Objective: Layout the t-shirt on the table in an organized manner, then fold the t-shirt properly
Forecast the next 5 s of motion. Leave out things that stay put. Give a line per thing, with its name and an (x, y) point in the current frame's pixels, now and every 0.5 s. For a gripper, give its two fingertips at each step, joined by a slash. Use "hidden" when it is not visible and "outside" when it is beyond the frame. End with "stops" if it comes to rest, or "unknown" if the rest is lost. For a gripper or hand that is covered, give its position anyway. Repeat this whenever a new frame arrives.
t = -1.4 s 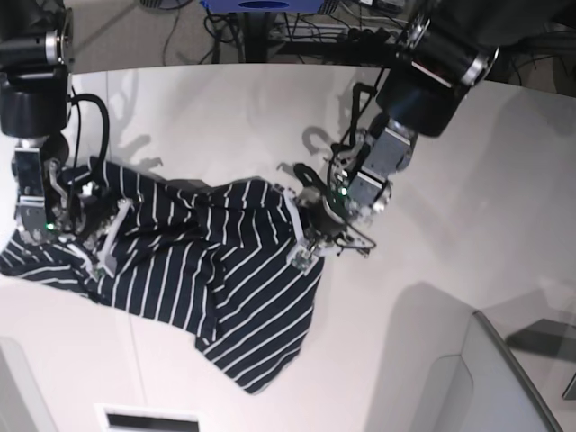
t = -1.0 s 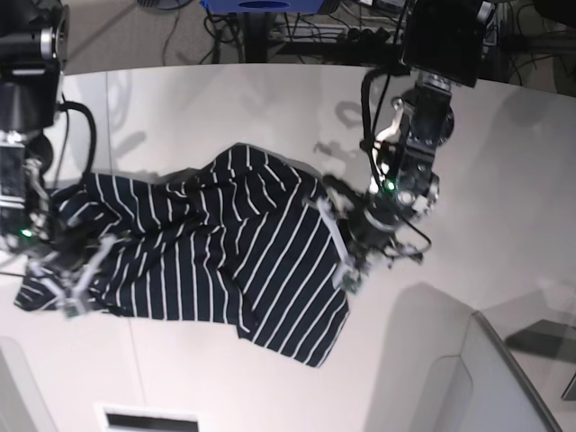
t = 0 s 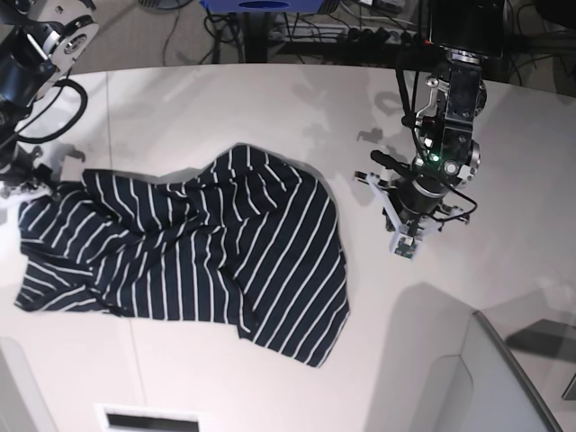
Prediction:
navy striped t-shirt: (205, 247) (209, 246) (214, 245) (216, 245) (216, 245) (222, 240) (228, 235) stops
robot's left gripper: (390, 223)/(390, 223) (409, 226)/(408, 225) (410, 220)/(409, 220) (416, 214)/(416, 214) (417, 218)/(417, 218) (417, 208)/(417, 208) (419, 210)/(419, 210) (416, 208)/(416, 208) (418, 208)/(418, 208) (424, 199)/(424, 199) (426, 197)/(426, 196)
robot's right gripper: (52, 206)/(48, 203) outside (121, 343)/(120, 343) (192, 338)/(152, 347) (123, 213)/(82, 216) (97, 196)/(83, 197) (231, 181)/(229, 181) (227, 204)/(184, 223) (180, 214)/(142, 232) (205, 212)/(168, 230) (210, 212)/(174, 223)

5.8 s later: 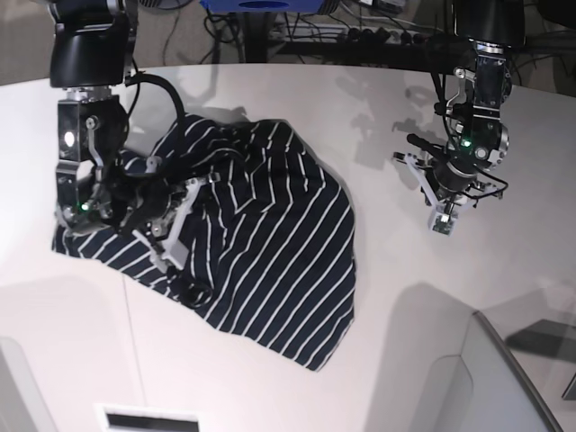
navy striped t-shirt: (229, 232) (225, 229) (196, 234) (196, 234) (201, 231) (204, 229) (200, 226) (212, 222) (229, 218) stops
robot's left gripper: (430, 198)/(430, 198) (411, 192)/(411, 192) (377, 165)/(344, 150) (339, 176)/(307, 167) (311, 210)/(280, 205) (370, 240)/(368, 240) (306, 277)/(305, 277) (347, 239)/(345, 238) (413, 200)/(374, 186) (455, 185)/(423, 192) (433, 151)/(410, 160)
robot's right gripper: (210, 199)/(208, 200) (86, 277)/(83, 277) (6, 291)/(4, 291) (9, 274)/(6, 273) (10, 269)/(7, 268) (12, 262)/(10, 262) (11, 254)/(9, 254) (11, 258)/(8, 257) (35, 263)/(33, 263) stops

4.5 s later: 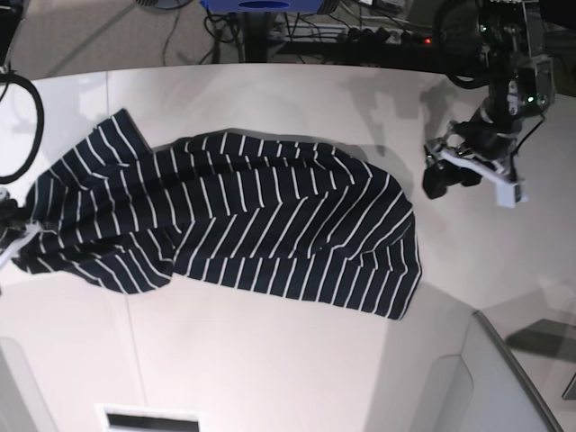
robot's left gripper: (458, 181)/(428, 190) (432, 153)/(409, 162) (430, 166)/(418, 167) (440, 190)/(411, 178) (417, 212)/(387, 199) (411, 229)/(388, 220) (449, 249)/(449, 249) (450, 252)/(449, 251) (447, 202)/(443, 196) (461, 226)/(431, 186) (425, 235)/(403, 198)

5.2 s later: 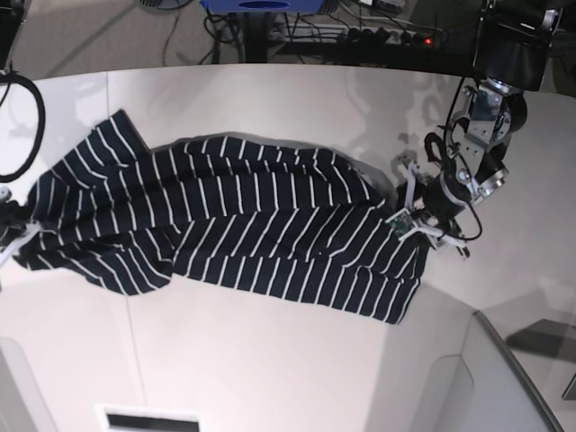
navy striped t-shirt: (229, 220) (246, 214) stops
robot's left gripper: (413, 240)/(400, 221) (441, 186)/(441, 185) (438, 248)/(438, 246) (401, 240)/(401, 239) (443, 296)/(418, 261) (465, 171)/(447, 165) (469, 219)/(445, 181) (477, 155)/(440, 155) (486, 169)/(461, 189) (465, 178)/(445, 202) (454, 187)/(435, 211)

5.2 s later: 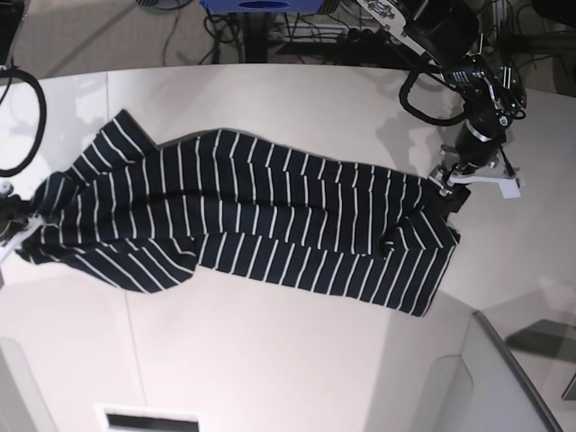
navy striped t-shirt: (245, 217) (245, 217) (245, 217) (242, 219) (234, 224) (227, 229) (241, 228) (261, 225) stops
robot's left gripper: (454, 188)/(435, 212) (441, 196)/(423, 220) (444, 208)/(426, 233) (440, 210)/(430, 224) (435, 202)/(435, 203) (496, 248)/(495, 248) (492, 226)/(492, 226) (489, 208)/(489, 209) (491, 210)/(490, 211) stops
robot's right gripper: (37, 250)/(35, 250) (37, 250)/(35, 250) (37, 250)/(35, 250) (37, 250)/(35, 250) (37, 249)/(35, 249) (10, 249)/(8, 249) (71, 277)/(69, 277) (100, 264)/(68, 261) (125, 174)/(100, 159) (164, 149)/(142, 139) (157, 142)/(137, 131)

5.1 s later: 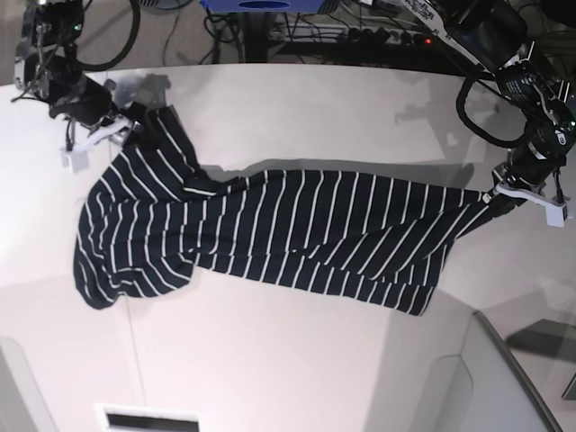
navy striped t-shirt: (265, 225) (265, 225) (279, 218) (278, 241) (262, 286) (277, 270) (290, 257) (294, 255) (294, 246) (288, 228) (284, 214)
robot's left gripper: (495, 209)/(494, 210) (495, 209)/(494, 210) (511, 208)/(510, 208) (527, 279)/(526, 279) (501, 362)/(499, 361) (517, 411)/(516, 411) (460, 228)/(459, 227) (456, 176)/(455, 175) (448, 170)/(447, 170) stops
robot's right gripper: (158, 147)/(139, 136) (153, 156)/(144, 151) (127, 155)/(126, 155) (74, 242)/(73, 243) outside outside (140, 268)/(139, 268) (236, 242)/(235, 242) (222, 249)/(222, 249) (211, 187)/(211, 187) (252, 241)/(222, 222)

